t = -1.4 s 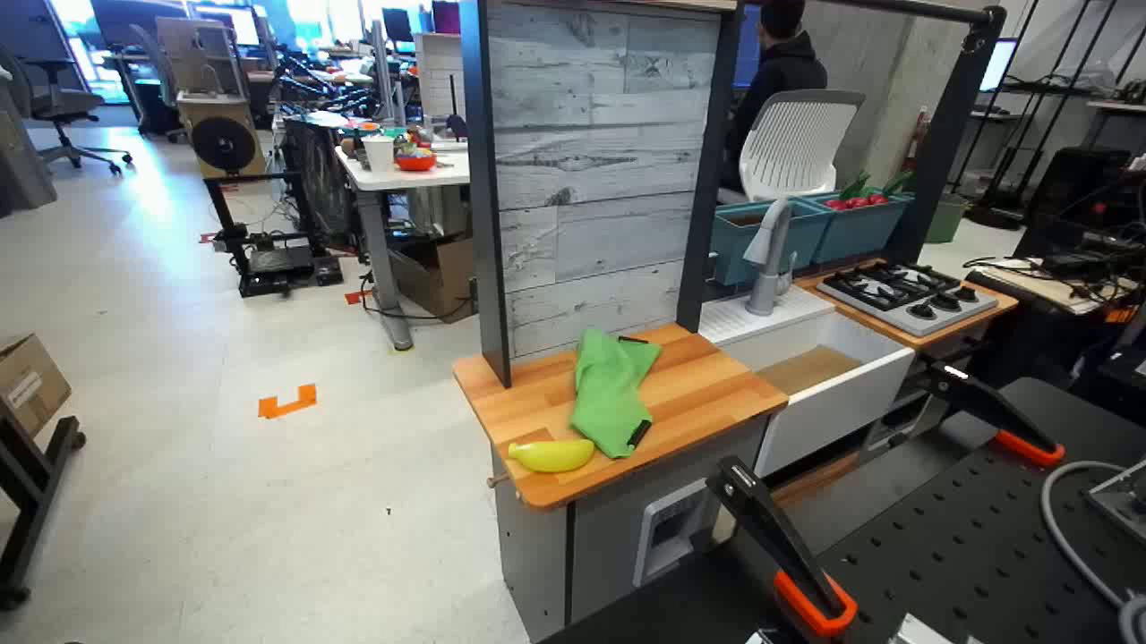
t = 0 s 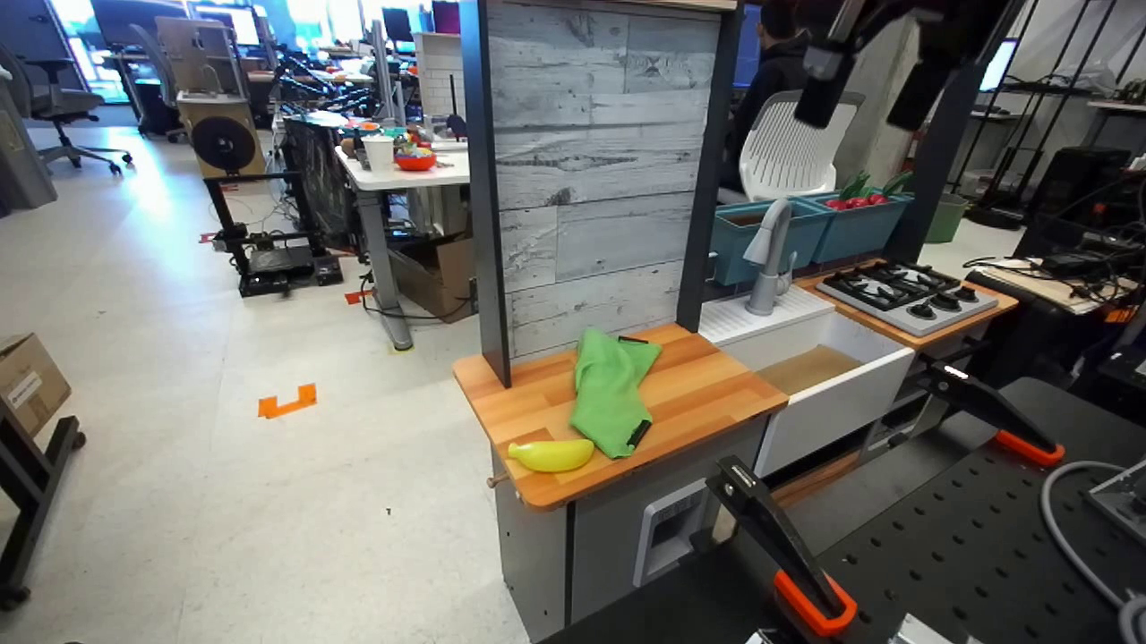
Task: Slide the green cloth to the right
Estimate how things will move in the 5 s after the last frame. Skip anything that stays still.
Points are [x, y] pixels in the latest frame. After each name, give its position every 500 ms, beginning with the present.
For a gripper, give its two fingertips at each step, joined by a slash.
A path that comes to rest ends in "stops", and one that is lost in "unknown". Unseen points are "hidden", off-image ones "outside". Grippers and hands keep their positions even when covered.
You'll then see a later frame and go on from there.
green cloth: [612, 392] [612, 392] [612, 392] [612, 392] [612, 392] [612, 392] [618, 393] [641, 392] [664, 391] [686, 391] [711, 398]
gripper: [898, 125]/[814, 123] [775, 225]/[694, 216] [667, 291]/[595, 281] [625, 340]/[561, 330] [631, 362]/[571, 357] [633, 367]/[576, 364] [639, 367]/[584, 366] [665, 365]/[611, 366] [688, 374]/[635, 377] [699, 371]/[648, 377] [712, 369]/[664, 382]

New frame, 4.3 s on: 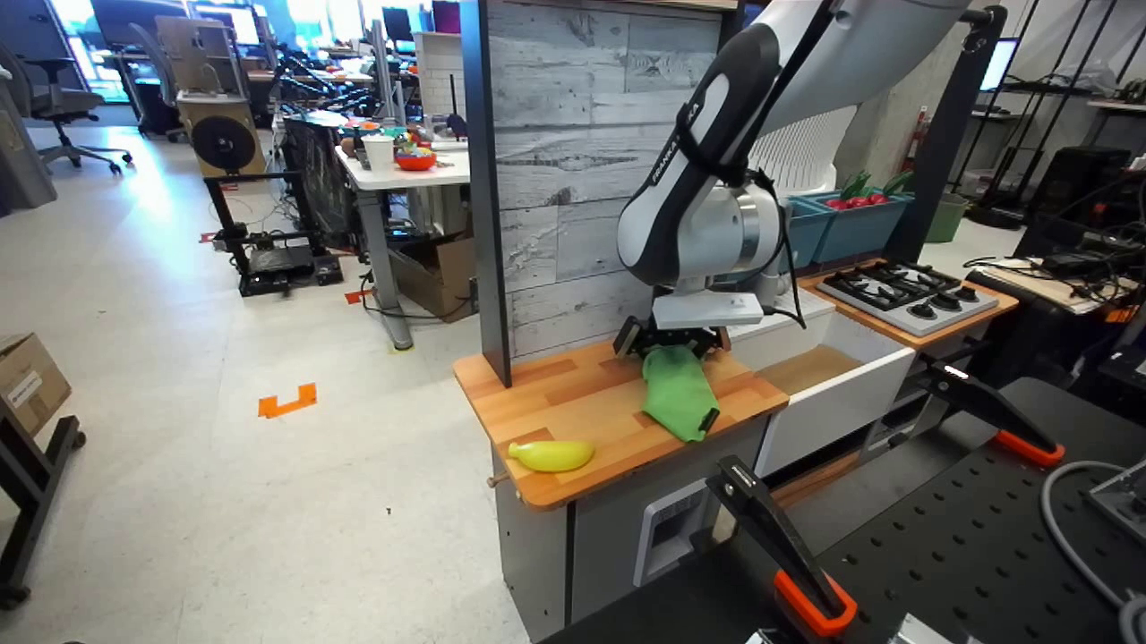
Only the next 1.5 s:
green cloth: [679, 390] [701, 394] [739, 409] [742, 403]
gripper: [694, 372]/[643, 377] [706, 369]/[658, 379] [737, 379]/[691, 396] [739, 367]/[689, 381]

